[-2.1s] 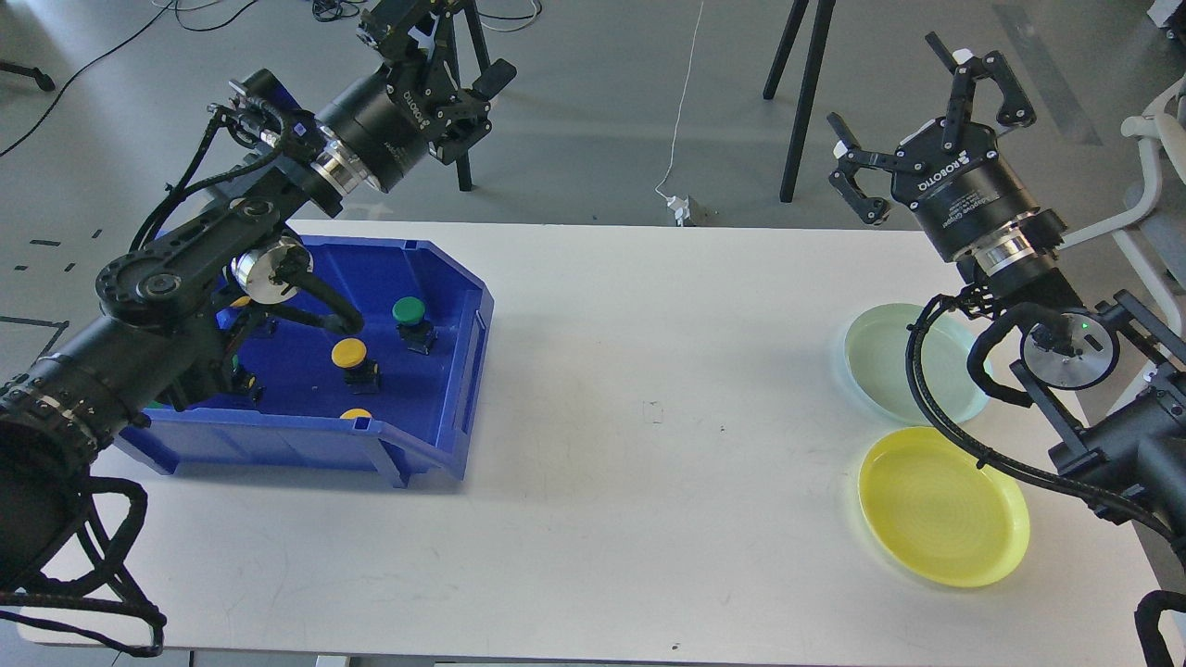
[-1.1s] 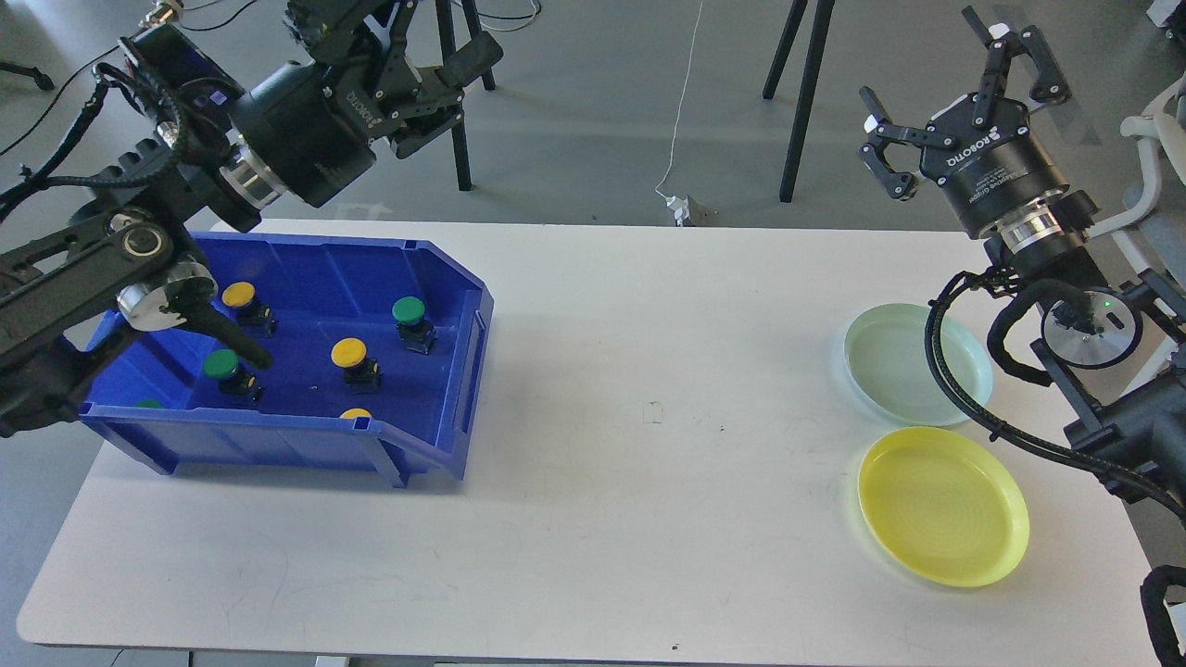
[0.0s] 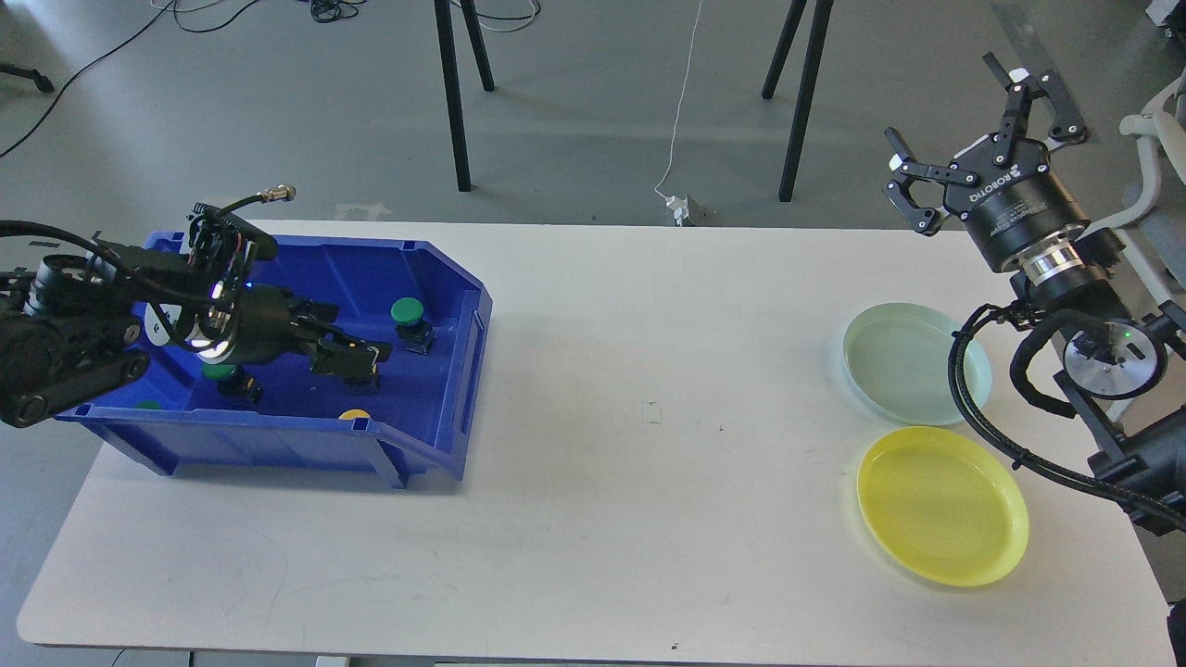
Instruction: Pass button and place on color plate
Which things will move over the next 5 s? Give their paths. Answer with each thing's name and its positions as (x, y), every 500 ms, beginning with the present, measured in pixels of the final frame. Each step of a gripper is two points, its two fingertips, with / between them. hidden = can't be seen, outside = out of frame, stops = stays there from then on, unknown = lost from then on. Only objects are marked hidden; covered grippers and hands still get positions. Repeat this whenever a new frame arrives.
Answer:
yellow push button: (354, 363) (354, 363) (354, 363) (356, 363) (301, 310) (529, 243) (694, 208) stops
robot's left gripper: (374, 350)/(323, 317) (369, 365)/(319, 335) (363, 370)/(326, 349) (347, 363)/(345, 362) (288, 314)/(287, 313) (550, 222)/(550, 222) (671, 221)/(671, 222) stops
robot's right gripper: (985, 58)/(893, 125) (985, 68)/(894, 134) (983, 81)/(894, 146) (989, 95)/(900, 158) (993, 108)/(903, 173) (946, 166)/(874, 247) (887, 222)/(819, 308) (799, 200)/(745, 289) (779, 168)/(715, 254) (750, 193)/(698, 278) (736, 182)/(691, 258)

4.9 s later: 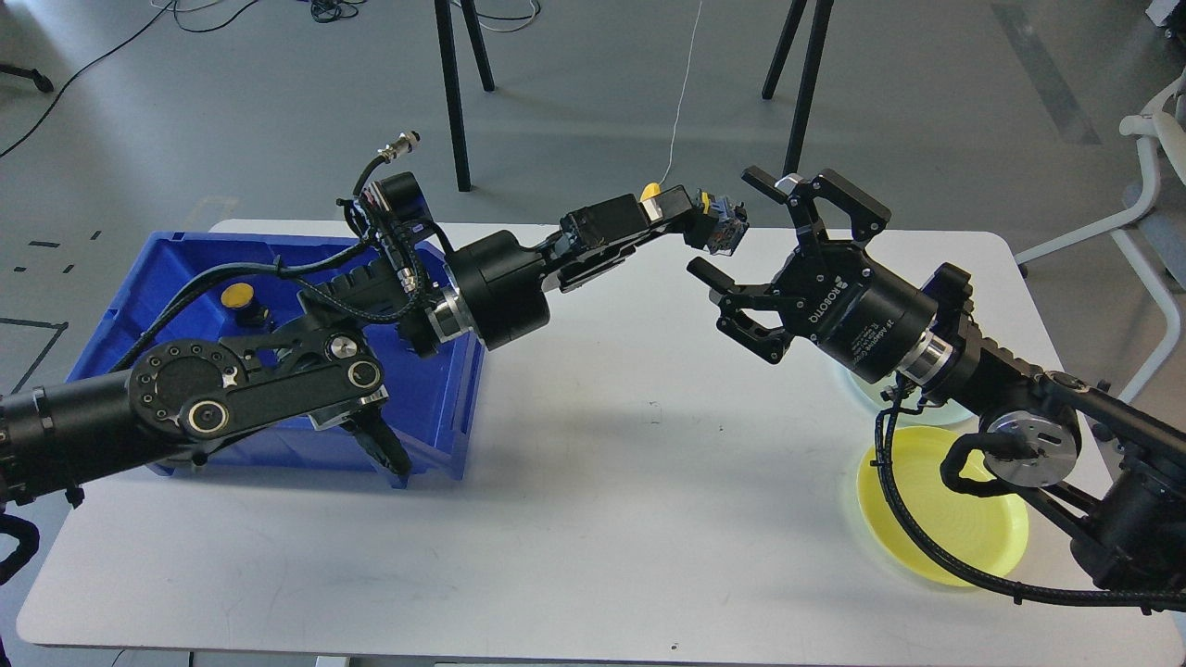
yellow push button: (697, 217) (695, 217) (720, 228) (767, 254) (934, 422) (967, 470) (902, 481) (902, 509) stops
robot's left gripper: (673, 219)/(672, 221) (674, 218)/(672, 220) (680, 209)/(660, 233) (677, 197)/(655, 227) (673, 187)/(650, 219) (441, 202)/(399, 196) (314, 294)/(264, 271) (278, 326)/(226, 305) (256, 355)/(204, 337) (246, 369)/(193, 352) (243, 373)/(198, 359)
robot's right gripper: (741, 177)/(694, 256) (699, 214)/(688, 235) (701, 205)/(701, 206) (770, 246)/(770, 247) (969, 434)/(970, 435) (981, 454)/(990, 488) (972, 450)/(981, 496) (1092, 205)/(1023, 274) (1173, 92)/(1056, 168) (1167, 110)/(1051, 184) (1162, 125)/(1047, 197)

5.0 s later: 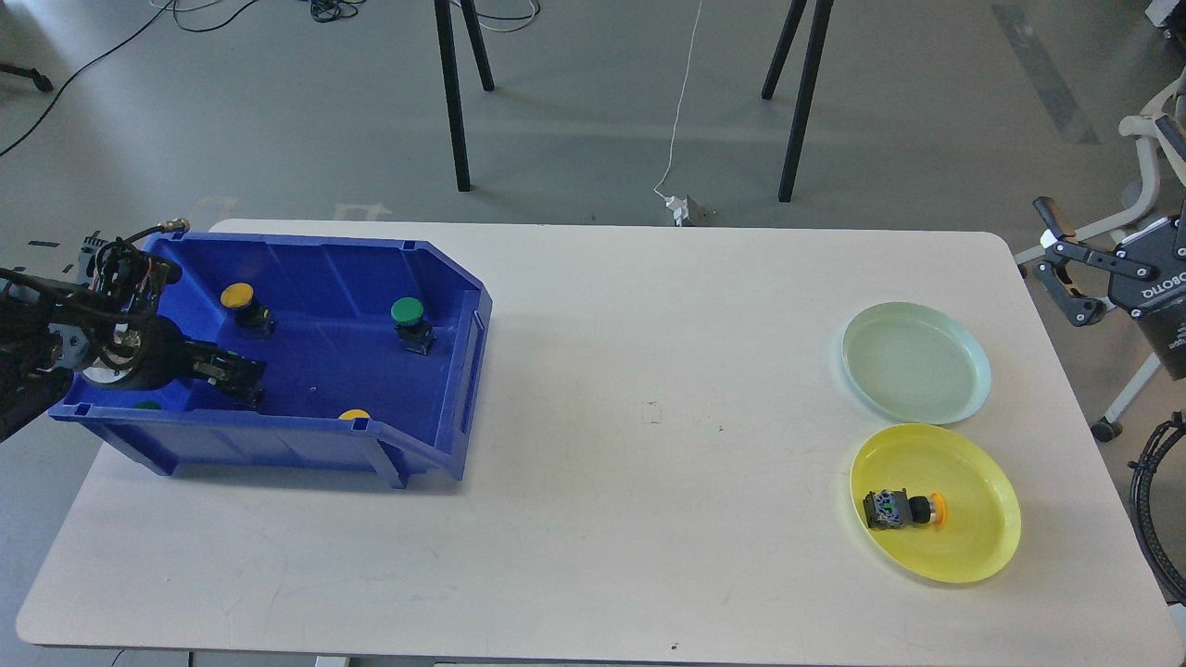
green push button: (232, 376) (239, 376) (267, 279) (614, 191) (702, 186) (711, 190) (716, 180) (720, 182) (737, 193) (920, 284) (924, 352)
robot's left gripper: (244, 372)/(198, 357) (222, 369)/(221, 369) (243, 264)/(241, 263) (589, 175)/(588, 177) (672, 184)/(671, 187) (676, 188)/(675, 190) (678, 187)/(676, 190) (680, 177)/(663, 215) (678, 162)/(660, 208) stops
robot's right gripper: (1162, 124)/(1047, 196) (1161, 127)/(1047, 199) (1161, 134)/(1047, 206) (1046, 124)/(960, 204) (769, 176)/(721, 255) (745, 159)/(707, 217) (729, 164)/(725, 170) (735, 170)/(733, 173) (734, 205)/(733, 206) (951, 264)/(950, 265) (937, 345)/(925, 364)

